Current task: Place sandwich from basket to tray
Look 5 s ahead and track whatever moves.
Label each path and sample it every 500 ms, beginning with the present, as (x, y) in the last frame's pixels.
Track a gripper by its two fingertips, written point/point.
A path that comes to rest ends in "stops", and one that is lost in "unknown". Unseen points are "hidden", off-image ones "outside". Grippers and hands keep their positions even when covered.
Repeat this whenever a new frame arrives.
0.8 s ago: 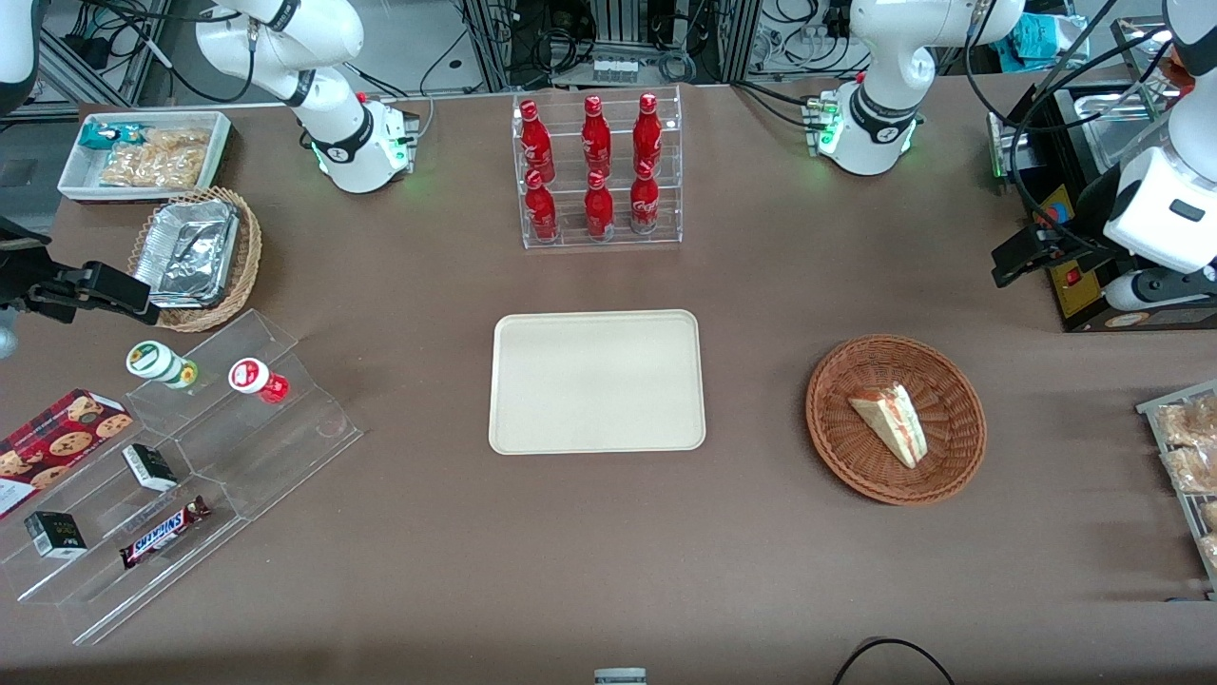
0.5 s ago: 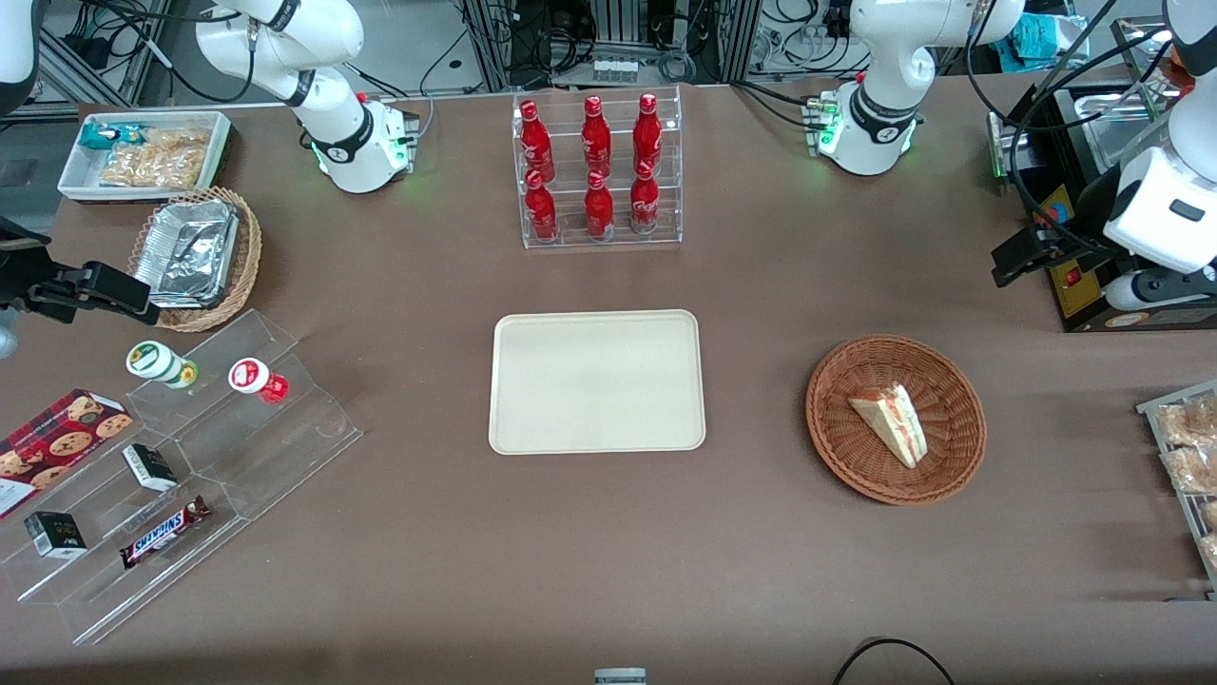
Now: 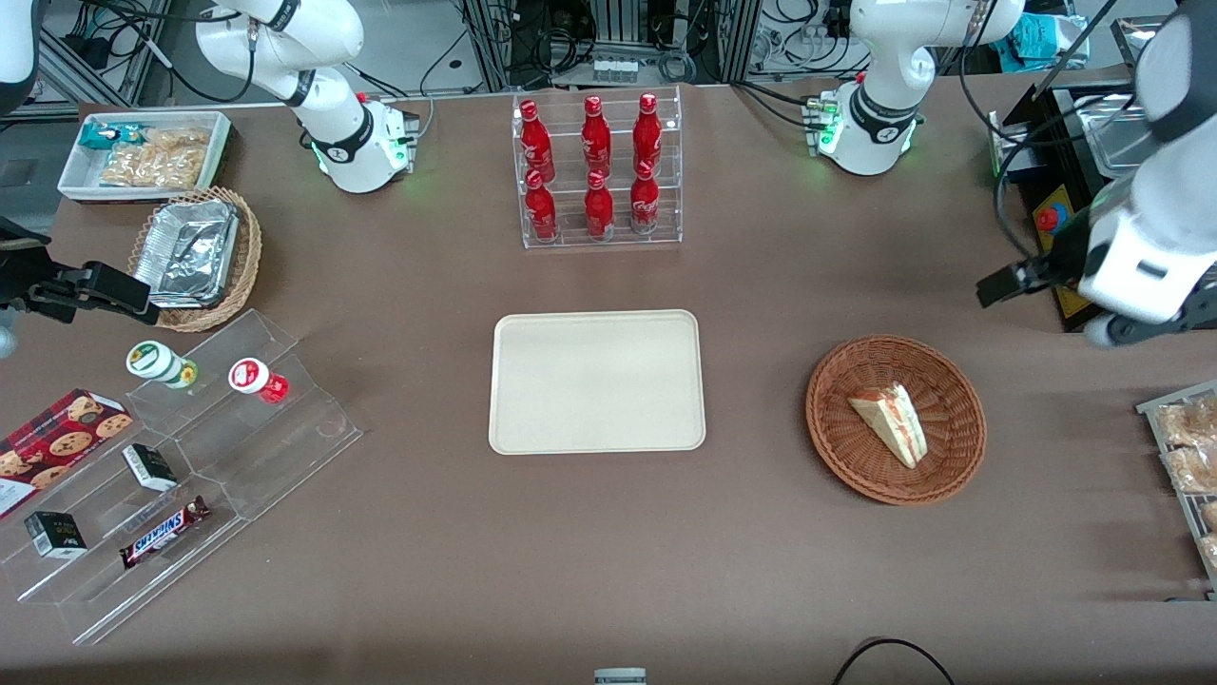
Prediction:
wrapped triangular sandwich: (890, 421) (890, 421) (890, 421) (890, 421) (864, 421) (745, 403) (639, 387) (613, 380) (608, 377) hidden (608, 377)
gripper: (983, 301)/(1052, 277) (919, 390)/(962, 352) (888, 428)/(921, 389) (881, 424)/(906, 394) (869, 416)/(880, 405) (732, 381)/(745, 375) (625, 370)/(638, 367) (606, 364)/(620, 362) (589, 369)/(625, 365) (690, 369)/(751, 361) (868, 310)/(938, 302)

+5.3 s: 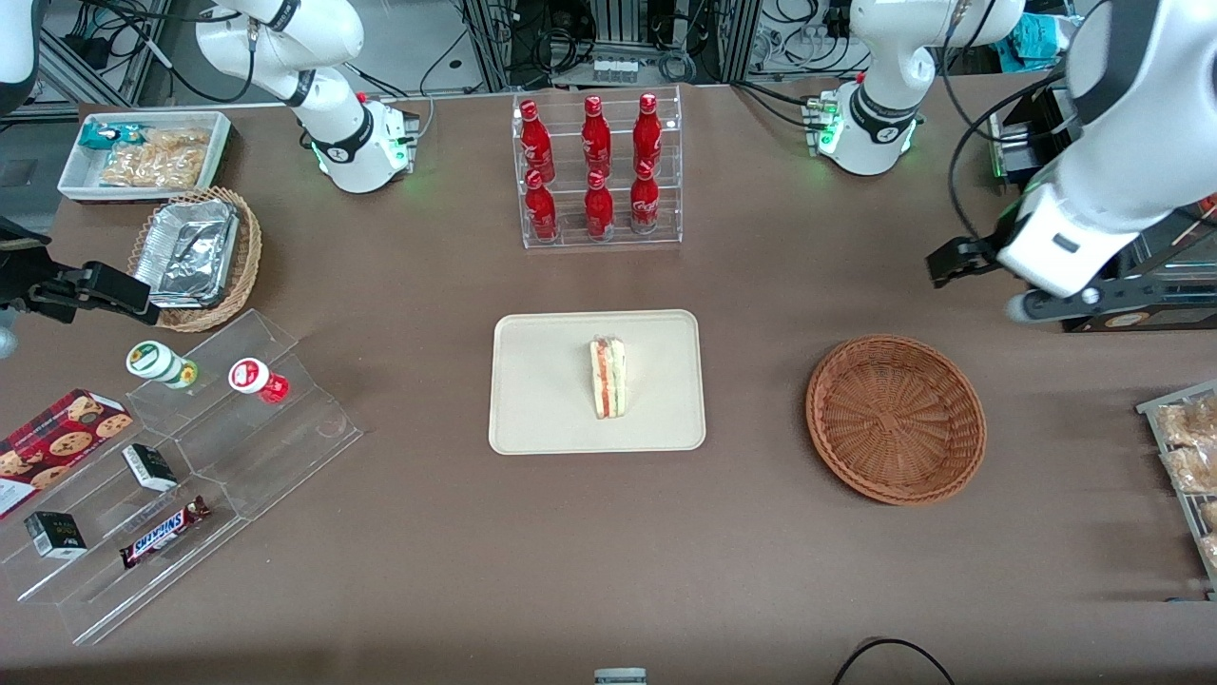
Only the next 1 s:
gripper: (940, 280)/(1012, 270) (966, 276)/(1041, 265) (970, 275)/(1046, 265)

